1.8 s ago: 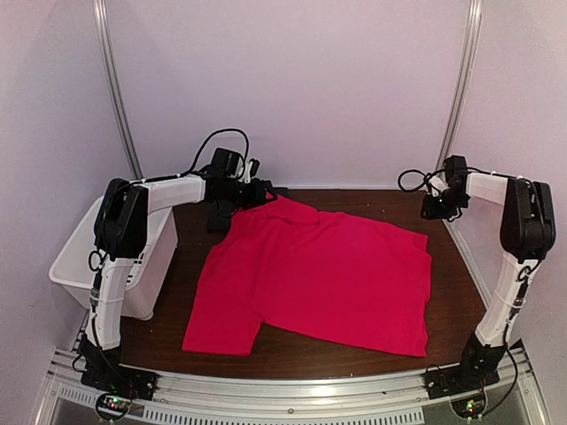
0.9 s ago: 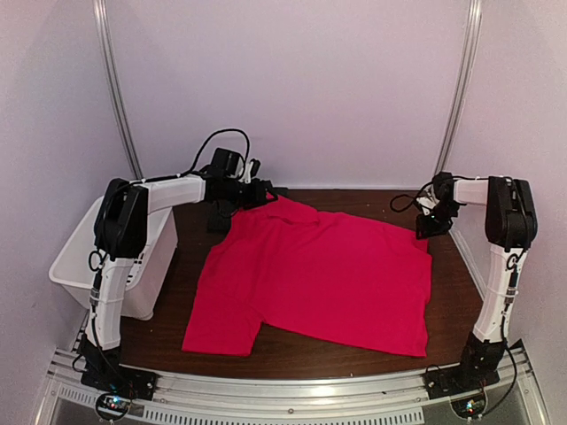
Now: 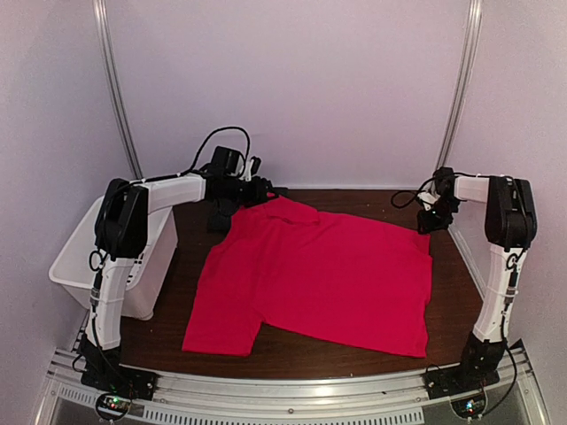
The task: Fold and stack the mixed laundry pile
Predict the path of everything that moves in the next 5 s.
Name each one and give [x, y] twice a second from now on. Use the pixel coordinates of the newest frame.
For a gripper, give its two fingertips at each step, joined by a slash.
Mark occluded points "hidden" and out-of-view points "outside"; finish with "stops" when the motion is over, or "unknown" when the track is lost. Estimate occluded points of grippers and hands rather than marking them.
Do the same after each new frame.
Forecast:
robot's left gripper: [269, 200]/[279, 197] [269, 200]/[279, 197] [262, 215]/[271, 212] [267, 212]/[277, 208] [269, 217]/[279, 212] [277, 208]/[279, 207] [280, 197]/[280, 197] [271, 186]/[271, 185] [257, 203]/[257, 203] [248, 232]/[248, 231] [249, 247]/[249, 247]
robot's right gripper: [420, 232]/[429, 230] [425, 232]/[425, 232] [424, 231]/[424, 231] [423, 231]/[423, 231] [423, 231]/[423, 231] [423, 230]/[423, 230] [425, 221]/[425, 221] [422, 223]/[422, 223] [431, 231]/[431, 231] [428, 247]/[428, 247] [430, 250]/[430, 250]

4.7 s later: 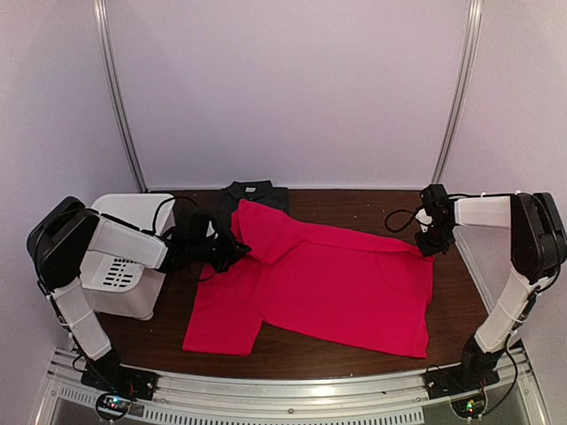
robot's left gripper: [249, 249]/[249, 249] [251, 245]/[251, 244] [253, 236]/[253, 236] [249, 241]/[249, 241] [247, 241]/[247, 240] [245, 261]/[245, 258] [224, 192]/[243, 183] [258, 254]/[269, 266] [269, 247]/[279, 258] [273, 258]/[278, 265] [267, 243]/[268, 244]
robot's right gripper: [430, 249]/[430, 249] [432, 249]/[432, 249] [433, 248]/[433, 248] [433, 257]/[433, 257] [432, 259]/[432, 259] [429, 265]/[433, 263] [416, 236]/[444, 227] [405, 236]/[427, 231] [411, 261]/[429, 255] stops

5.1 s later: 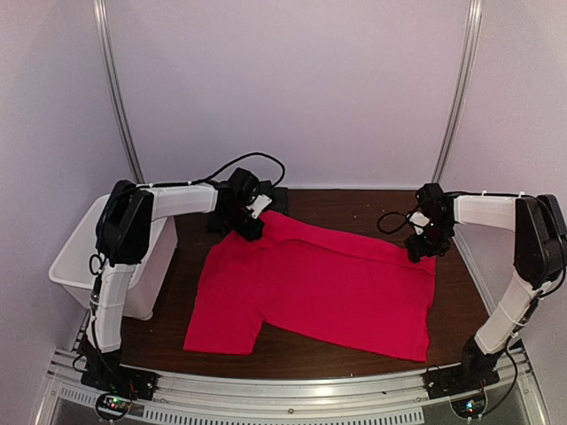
robot's left gripper: [257, 235]/[262, 239] [245, 227]/[253, 234] [273, 243]/[277, 247] [270, 244]/[276, 250] [266, 242]/[273, 249] [265, 240]/[271, 247] [275, 240]/[277, 243] [272, 248]/[276, 253] [271, 248]/[271, 248] [276, 242]/[276, 242] [285, 246]/[290, 252]

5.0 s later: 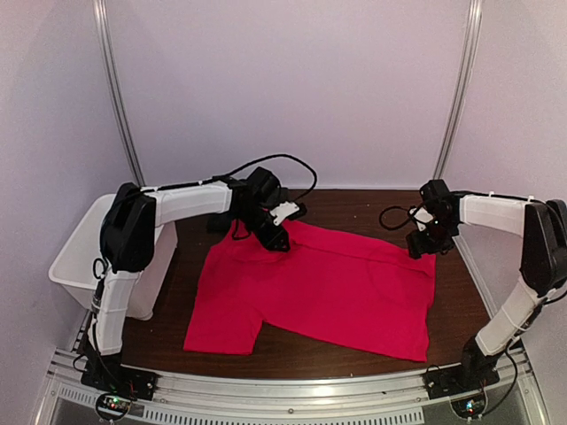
red T-shirt: [311, 283] [311, 285] [312, 288] [310, 290] [305, 291] [305, 291] [296, 291] [287, 290] stops
robot's left gripper: [285, 246]/[289, 251] [233, 227]/[245, 233] [211, 288]/[219, 291] [206, 316]/[212, 317] [206, 294]/[221, 297] [225, 251]/[237, 252] [203, 252]/[214, 252] [220, 233]/[234, 236] [262, 241]/[275, 249] [258, 243]/[271, 251] [255, 249]/[263, 255]
robot's right gripper: [410, 255]/[429, 249] [387, 258]/[404, 255] [378, 281]/[395, 276] [380, 275]/[395, 268] [377, 264]/[394, 257] [382, 266]/[401, 262] [375, 280]/[391, 278] [386, 244]/[399, 243] [397, 242]/[409, 243] [394, 248]/[405, 250] [396, 249]/[402, 249]

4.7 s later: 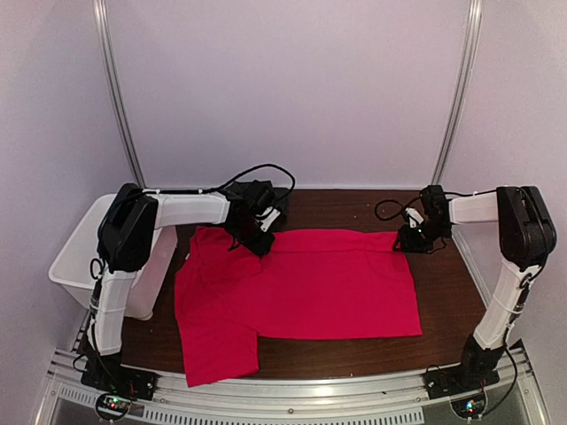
robot's left gripper: [257, 245]/[268, 253] [254, 249]/[262, 255] [257, 252]/[257, 252] [253, 249]/[253, 249] [245, 253]/[256, 262] [212, 263]/[228, 271] [204, 312]/[222, 317] [191, 301]/[211, 301] [182, 300]/[202, 298] [178, 314]/[195, 312] [173, 339]/[189, 339]
robot's right gripper: [394, 248]/[404, 249] [396, 251]/[403, 252] [399, 252]/[401, 252] [405, 247]/[405, 247] [401, 250]/[412, 250] [375, 272]/[386, 270] [390, 310]/[402, 313] [418, 327]/[427, 332] [415, 330]/[422, 335] [417, 330]/[417, 330] [416, 329]/[416, 329]

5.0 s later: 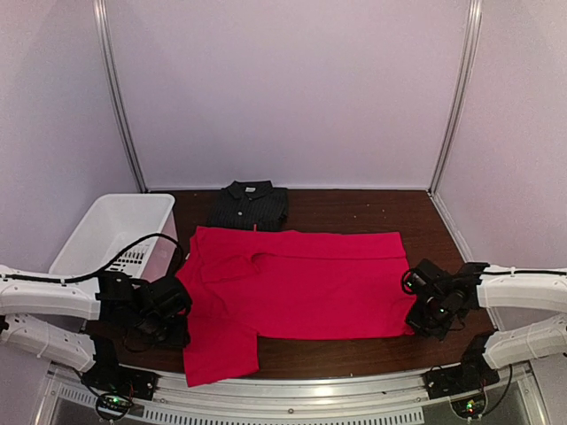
red T-shirt: [288, 291] [288, 291] [288, 286] [290, 273] [292, 270] stops
robot's left gripper: [174, 340]/[190, 340] [191, 343]/[193, 342] [187, 321]/[188, 321] [185, 282]/[186, 282] [194, 270]/[194, 270] [198, 272]/[198, 272] [186, 258]/[201, 257] [253, 274]/[268, 278] [267, 288]/[283, 290] [266, 285]/[283, 286] [255, 261]/[272, 261]
robot's right gripper: [416, 329]/[416, 329] [415, 327]/[415, 327] [419, 319]/[419, 319] [426, 295]/[426, 295] [423, 277]/[423, 277] [416, 275]/[416, 275] [413, 253]/[426, 259] [396, 274]/[407, 281] [389, 278]/[401, 285] [386, 270]/[398, 278] [391, 265]/[403, 273]

